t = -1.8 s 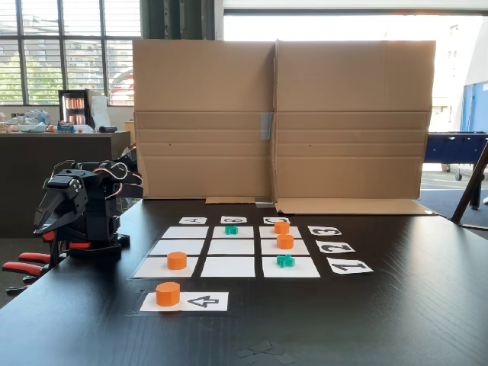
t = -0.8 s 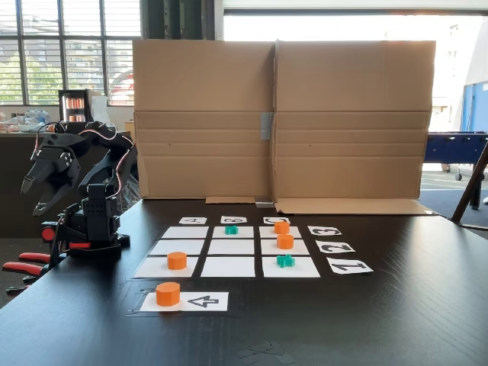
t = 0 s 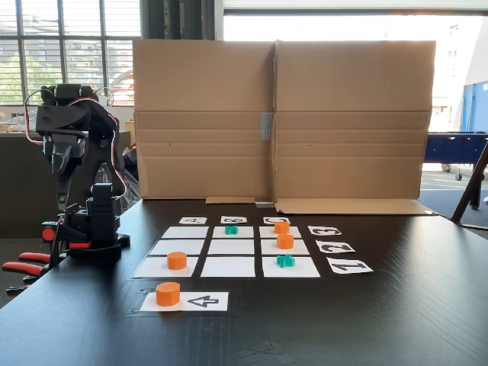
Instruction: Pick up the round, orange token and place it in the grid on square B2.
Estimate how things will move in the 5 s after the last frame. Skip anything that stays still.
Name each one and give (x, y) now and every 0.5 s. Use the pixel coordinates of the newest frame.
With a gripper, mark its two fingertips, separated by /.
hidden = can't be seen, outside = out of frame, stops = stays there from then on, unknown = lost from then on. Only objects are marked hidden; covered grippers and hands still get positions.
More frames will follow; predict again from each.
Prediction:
round orange token: (168, 294) (168, 294) (168, 294) (168, 294) (168, 294) (168, 294) (164, 289) (168, 234) (201, 191) (227, 196) (235, 219)
black robot gripper: (61, 210)/(56, 174) (101, 241)/(111, 218) (123, 259)/(148, 243) (145, 277)/(185, 267) (154, 288)/(199, 282) (156, 293)/(193, 293) (154, 291)/(171, 297) (157, 240)/(176, 238) (192, 200)/(212, 192) (219, 204)/(238, 196) (227, 225)/(246, 220)

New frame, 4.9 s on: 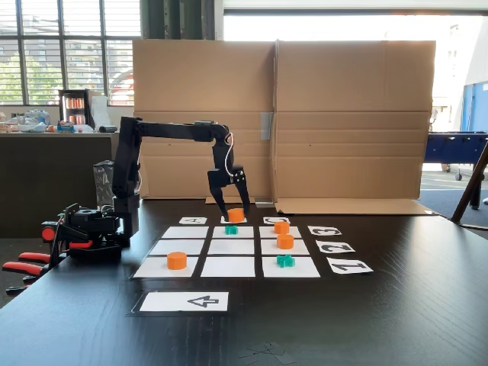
round orange token: (236, 215) (234, 234) (234, 240) stops
black robot gripper: (227, 221)/(246, 214) (225, 239)/(245, 238) (225, 245)/(244, 244) (179, 214)/(198, 209) (134, 183)/(151, 174) (83, 190)/(92, 181) (45, 231)/(42, 227) (42, 238)/(40, 232) stops

